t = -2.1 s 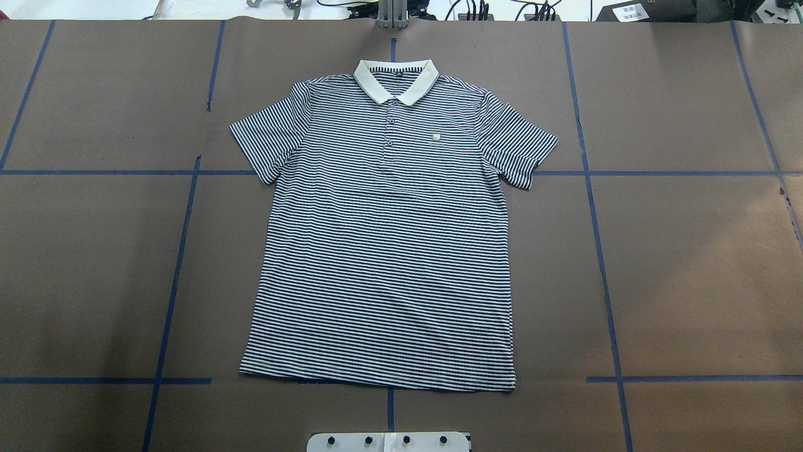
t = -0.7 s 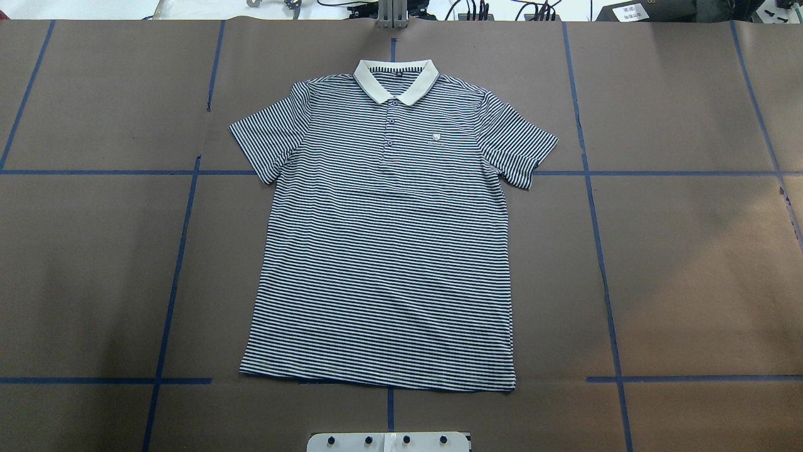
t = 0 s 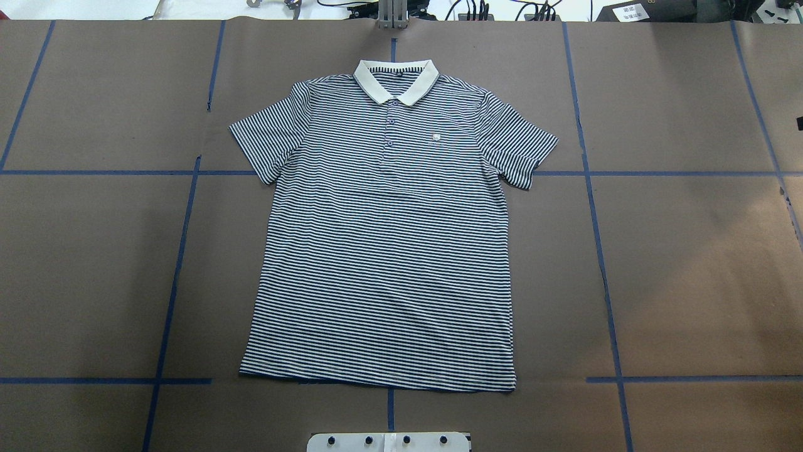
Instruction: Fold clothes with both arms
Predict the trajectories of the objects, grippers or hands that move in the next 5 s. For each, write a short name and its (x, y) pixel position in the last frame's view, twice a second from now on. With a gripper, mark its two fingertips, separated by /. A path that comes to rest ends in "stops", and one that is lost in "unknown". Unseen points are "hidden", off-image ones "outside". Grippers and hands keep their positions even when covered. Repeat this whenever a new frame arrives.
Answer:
robot's right gripper: (797, 125)/outside (648, 100)/(691, 104) (545, 112)/(579, 121) (529, 123)/(557, 130) (541, 131)/(565, 134) (545, 134)/(567, 137) (545, 136)/(566, 139) (544, 141)/(563, 143) (545, 140)/(556, 141) (539, 133)/(540, 133) (495, 122)/(495, 122)

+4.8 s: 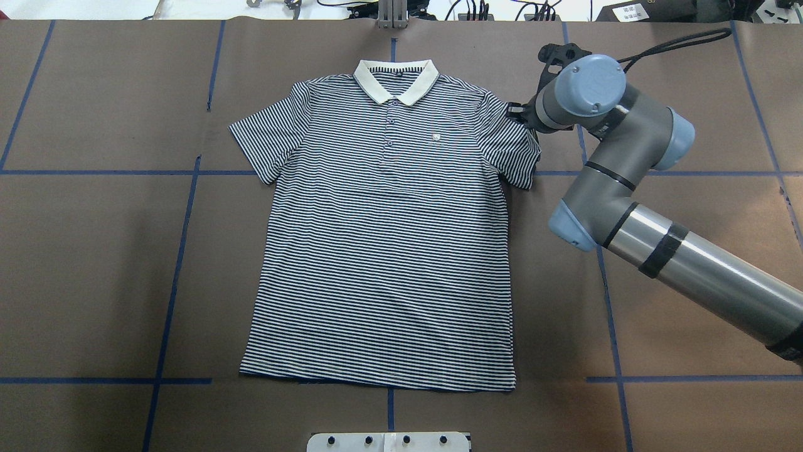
robot's left gripper: outside outside outside outside outside outside (1, 51)/(36, 76) (125, 57)/(162, 73) (190, 85)/(223, 85) (215, 109)/(241, 108) (222, 119)/(245, 119)
robot's right gripper: (524, 125)/(525, 125) (462, 123)/(462, 123) (439, 122)/(439, 122) (428, 115)/(433, 119) (418, 96)/(448, 110) (451, 72)/(496, 83) (543, 75)/(593, 78) (637, 108)/(683, 107) (675, 115)/(719, 115) stops

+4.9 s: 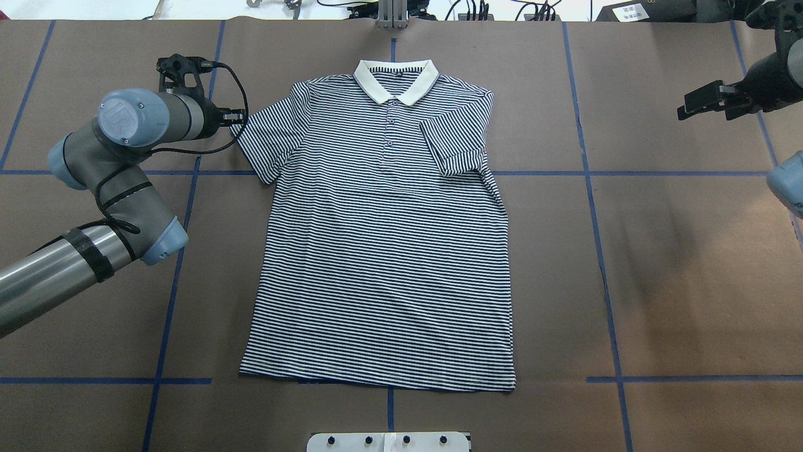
robot's left gripper: (221, 118)/(244, 118) (224, 122)/(246, 122) (229, 126)/(248, 126) (241, 125)/(242, 125) (261, 112)/(262, 112) (324, 118)/(325, 118) (342, 129)/(348, 129) (323, 135)/(358, 139) (266, 163)/(314, 171) (237, 217)/(287, 222) (232, 303)/(277, 301)
robot's right gripper: (679, 115)/(723, 115) (679, 115)/(723, 115) (679, 115)/(724, 115) (679, 115)/(723, 115) (678, 114)/(722, 114) (677, 113)/(722, 113) (676, 113)/(720, 113) (655, 114)/(700, 117) (554, 177)/(601, 189) (489, 288)/(536, 308) (485, 316)/(531, 335)

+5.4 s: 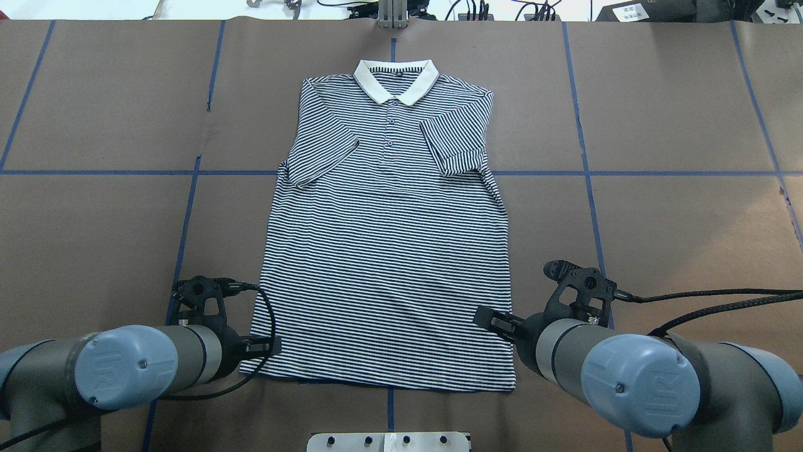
robot's left gripper: (235, 342)/(274, 341) (239, 362)/(275, 361) (241, 363)/(273, 362) (239, 363)/(270, 363) (241, 363)/(268, 363) (241, 363)/(267, 363) (251, 362)/(259, 362) (260, 355)/(260, 355) stops
robot's right gripper: (485, 317)/(531, 336) (485, 317)/(531, 336) (485, 316)/(531, 335) (485, 316)/(531, 335) (485, 316)/(531, 335) (486, 316)/(532, 335) (486, 316)/(532, 335) (482, 322)/(524, 342) (490, 348)/(511, 358) (491, 362)/(514, 373) (494, 369)/(517, 380)

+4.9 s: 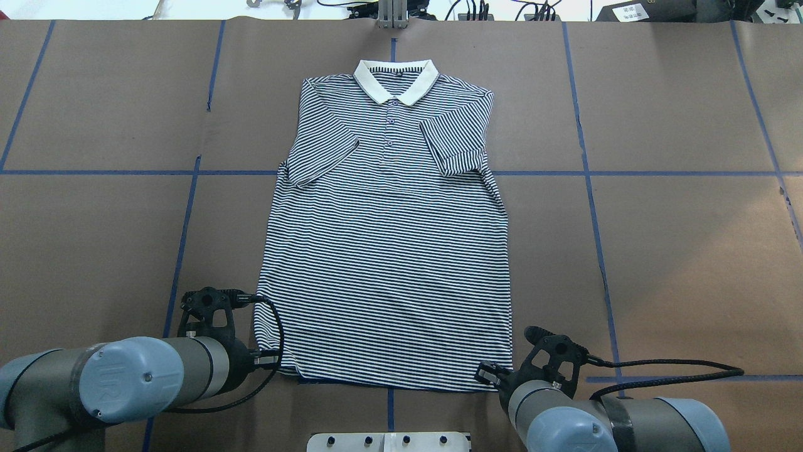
striped polo shirt: (386, 236) (386, 236) (386, 236) (391, 249) (398, 266) (401, 254) (400, 208) (401, 200) (401, 194) stops
robot's left gripper: (264, 355)/(265, 355) (264, 355)/(265, 355) (264, 355)/(265, 355) (270, 354)/(271, 354) (238, 365)/(239, 365) (237, 304)/(238, 304) (252, 195)/(253, 195) (278, 144)/(278, 144) (289, 117)/(289, 117) (295, 119)/(295, 119) (283, 123)/(301, 126)
robot's right gripper: (493, 368)/(517, 379) (495, 373)/(519, 383) (502, 375)/(504, 376) (510, 368)/(511, 368) (556, 387)/(557, 388) (550, 353)/(552, 354) (542, 234)/(543, 235) (530, 155)/(532, 156) (517, 130)/(518, 131) (513, 137)/(514, 137) (508, 143)/(519, 147)

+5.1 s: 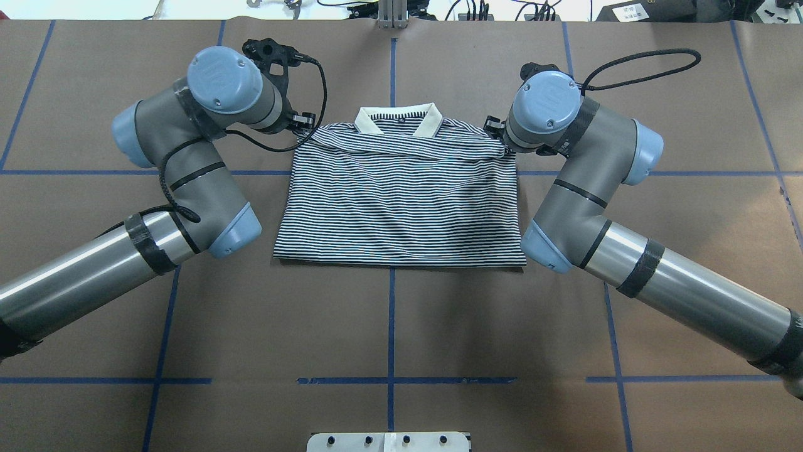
striped polo shirt: (400, 193) (400, 193) (400, 193) (400, 193) (400, 193) (388, 189) (373, 183) (357, 178) (344, 164) (335, 154) (335, 154)
robot's left gripper: (278, 123)/(301, 127) (250, 132)/(293, 145) (242, 190)/(282, 198) (269, 245)/(291, 245) (274, 254)/(294, 254) (283, 253)/(284, 253) (254, 214)/(254, 214) (227, 140)/(227, 140) (240, 85)/(241, 85) (229, 70)/(234, 72) (216, 62)/(247, 72)
robot's right gripper: (506, 142)/(522, 147) (513, 130)/(556, 135) (532, 133)/(578, 137) (536, 135)/(582, 138) (538, 135)/(584, 139) (539, 136)/(585, 139) (539, 136)/(585, 140) (540, 136)/(586, 140) (541, 137)/(587, 141) (531, 138)/(577, 144) (469, 129)/(507, 145)

